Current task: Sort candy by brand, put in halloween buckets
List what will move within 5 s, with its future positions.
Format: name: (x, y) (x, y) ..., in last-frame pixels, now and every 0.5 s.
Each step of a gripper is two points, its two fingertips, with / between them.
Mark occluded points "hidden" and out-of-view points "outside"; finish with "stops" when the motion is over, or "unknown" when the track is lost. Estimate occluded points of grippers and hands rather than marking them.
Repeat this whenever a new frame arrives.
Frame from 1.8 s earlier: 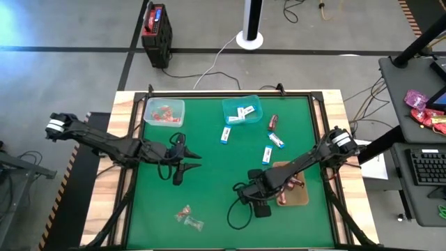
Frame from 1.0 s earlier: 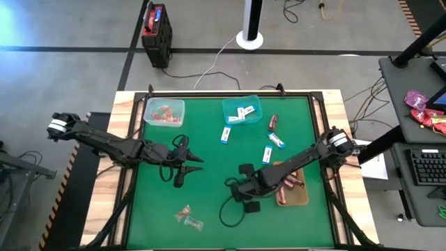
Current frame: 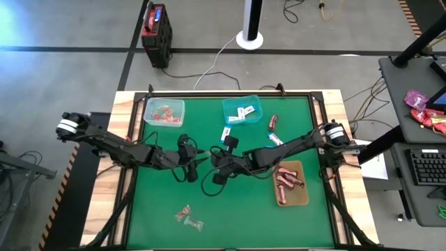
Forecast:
green candy in clear wrapper: (210, 156) (210, 156) (205, 148) hidden hidden hidden hidden hidden hidden hidden hidden
robot's left gripper: (206, 152)/(208, 157) (208, 156)/(208, 157) (202, 149)/(202, 149) (166, 113)/(166, 113) (165, 112)/(165, 112) (164, 111)/(167, 114) (187, 121)/(189, 126) (188, 118)/(190, 122) stops
robot's right gripper: (211, 156)/(211, 156) (211, 158)/(211, 158) (212, 152)/(215, 145) (218, 146)/(222, 138) (222, 146)/(226, 138) (237, 143)/(243, 137) (256, 144)/(263, 139) (261, 149)/(269, 145) (262, 152)/(270, 147) (261, 153)/(268, 149) (257, 152)/(259, 151)

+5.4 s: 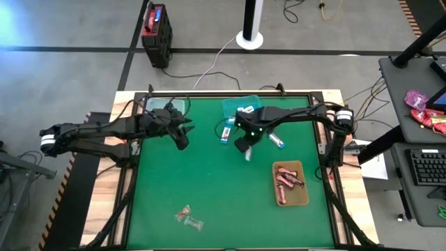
white and blue candy bar: (249, 151) (239, 147) (239, 147) (238, 149) (239, 151) (236, 151) (235, 151) (235, 151) hidden hidden hidden
robot's left gripper: (192, 121)/(194, 126) (195, 139)/(196, 144) (196, 139)/(197, 145) (197, 141)/(198, 146) (197, 139)/(198, 145) (197, 140)/(198, 145) (198, 147)/(198, 152) (203, 155)/(204, 161) stops
robot's right gripper: (248, 144)/(248, 144) (237, 131)/(237, 131) (240, 139)/(241, 138) (233, 144)/(239, 141) (234, 145)/(236, 144) (232, 141)/(232, 141) (235, 130)/(235, 130) (234, 142)/(236, 141) (230, 146)/(238, 142) (229, 148)/(235, 145) (231, 148)/(232, 147)

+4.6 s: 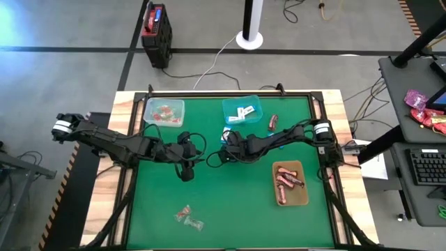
white and blue candy bar: hidden hidden (238, 153) hidden hidden (228, 166) (229, 165) (230, 166) (230, 165) (227, 165) (232, 144)
robot's left gripper: (204, 155)/(204, 159) (204, 154)/(204, 159) (204, 153)/(204, 158) (209, 161)/(209, 165) (211, 160)/(211, 164) (214, 165)/(214, 170) (224, 159)/(224, 161) (224, 161)/(224, 162) (224, 162)/(224, 162) (221, 159)/(221, 159) (211, 156)/(211, 156)
robot's right gripper: (230, 148)/(234, 146) (232, 147)/(232, 147) (231, 146)/(231, 146) (240, 153)/(243, 149) (233, 153)/(236, 149) (228, 165)/(229, 161) (231, 173)/(234, 165) (230, 174)/(234, 165) (231, 171)/(232, 168) (230, 170)/(231, 169) (233, 156)/(233, 156)

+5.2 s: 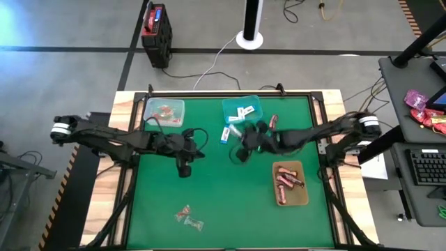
white and blue candy bar: (236, 132) (252, 106) (246, 107) stops
robot's left gripper: (205, 156)/(205, 156) (199, 158)/(199, 158) (198, 159)/(198, 159) (185, 177)/(185, 177) (177, 204)/(177, 205) (185, 208)/(184, 217) (184, 214)/(184, 215) (190, 185)/(190, 185) (176, 119)/(176, 119) (163, 109)/(165, 110) (168, 108)/(172, 111)
robot's right gripper: (238, 138)/(238, 138) (251, 114)/(252, 113) (250, 113)/(255, 111) (247, 129)/(250, 126) (246, 139)/(249, 135) (245, 140)/(249, 136) (245, 144)/(248, 140) (245, 144)/(248, 140) (245, 141)/(248, 137) (245, 140)/(249, 136) (247, 139)/(252, 135)

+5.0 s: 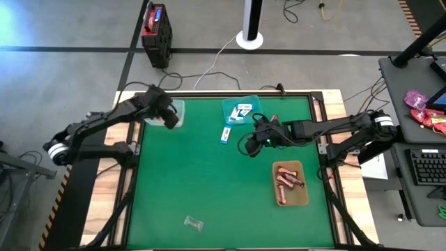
white and blue candy bar: hidden (277, 140) (277, 140) (277, 140) (275, 138) hidden (237, 106) (235, 110) stops
robot's left gripper: (168, 108)/(172, 111) (182, 127)/(184, 132) (182, 131)/(184, 137) (184, 132)/(186, 137) (186, 133)/(187, 138) (187, 133)/(188, 138) (191, 136)/(192, 141) (196, 141)/(197, 146) (209, 145)/(211, 149) (199, 191)/(197, 196) (188, 211)/(184, 218)
robot's right gripper: (247, 139)/(252, 135) (270, 143)/(275, 139) (272, 142)/(278, 136) (272, 143)/(277, 139) (272, 141)/(273, 140) (251, 135)/(252, 135) (240, 106)/(241, 105) (238, 105)/(243, 102) (242, 123)/(247, 118) (242, 140)/(247, 134) (243, 144)/(247, 138)

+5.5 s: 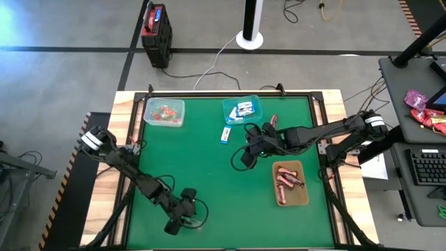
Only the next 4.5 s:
green candy in clear wrapper: (194, 223) (193, 221) (191, 190) (182, 133) (172, 110) (171, 107) hidden hidden hidden hidden
robot's left gripper: (195, 216)/(191, 224) (192, 222)/(192, 222) (193, 201)/(193, 201) (180, 127)/(180, 127) (164, 109)/(164, 109) (164, 108)/(166, 110) (175, 112)/(177, 115) (182, 120)/(184, 124) (185, 119)/(186, 122) (186, 119)/(188, 123)
robot's right gripper: (243, 146)/(247, 140) (243, 146)/(247, 140) (243, 146)/(247, 140) (243, 144)/(248, 138) (243, 143)/(248, 137) (243, 142)/(248, 136) (262, 130)/(269, 127) (271, 125)/(277, 123) (271, 123)/(275, 122) (273, 123)/(273, 123)

